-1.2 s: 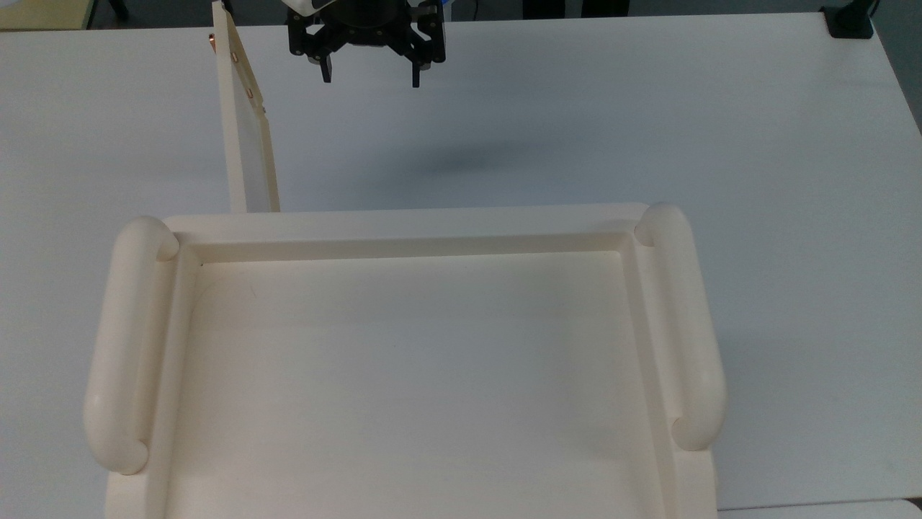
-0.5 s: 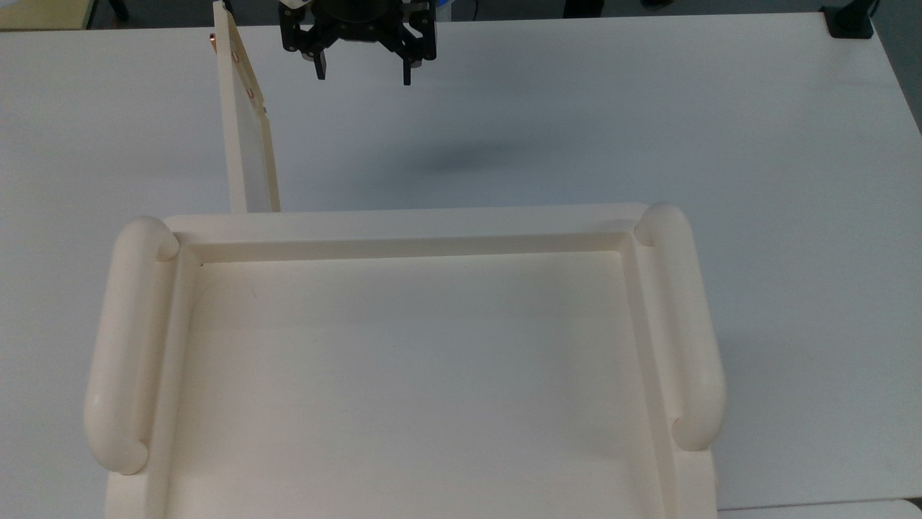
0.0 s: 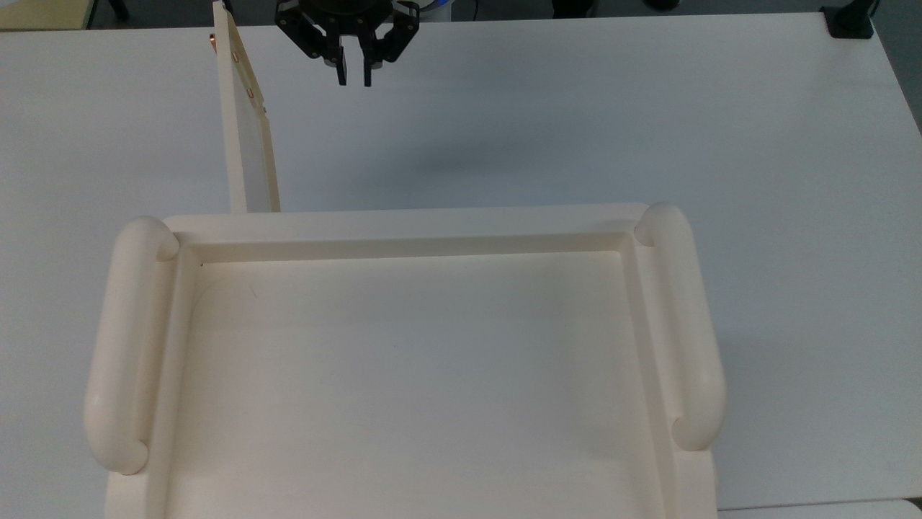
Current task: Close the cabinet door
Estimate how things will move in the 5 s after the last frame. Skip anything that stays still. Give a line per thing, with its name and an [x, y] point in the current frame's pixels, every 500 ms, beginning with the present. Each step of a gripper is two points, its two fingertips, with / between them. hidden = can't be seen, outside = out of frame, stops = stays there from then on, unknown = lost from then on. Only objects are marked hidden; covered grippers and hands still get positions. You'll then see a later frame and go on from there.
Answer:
cream wooden cabinet door: [249, 138] [249, 138] [249, 138] [249, 138] [251, 138] [277, 137] hidden hidden hidden hidden hidden
gripper: [343, 81]/[369, 83] [311, 55]/[312, 55] [242, 6]/[243, 6] [149, 8]/[150, 9] [158, 40]/[159, 40] [245, 76]/[246, 76] [338, 153]/[339, 153] [368, 226]/[370, 226] [366, 232]/[368, 232] [379, 252]/[381, 252] [378, 255]/[381, 255]

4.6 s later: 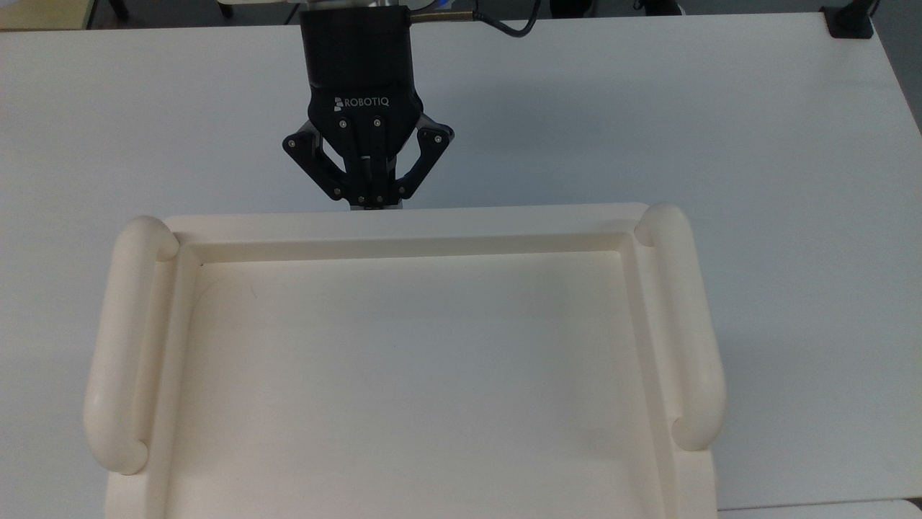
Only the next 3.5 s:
gripper: [379, 254]/[381, 254] [378, 254]/[381, 254] [375, 256]/[378, 256] [371, 252]/[373, 252] [363, 160]/[364, 160] [374, 92]/[376, 92] [310, 45]/[317, 45] [271, 36]/[342, 40]

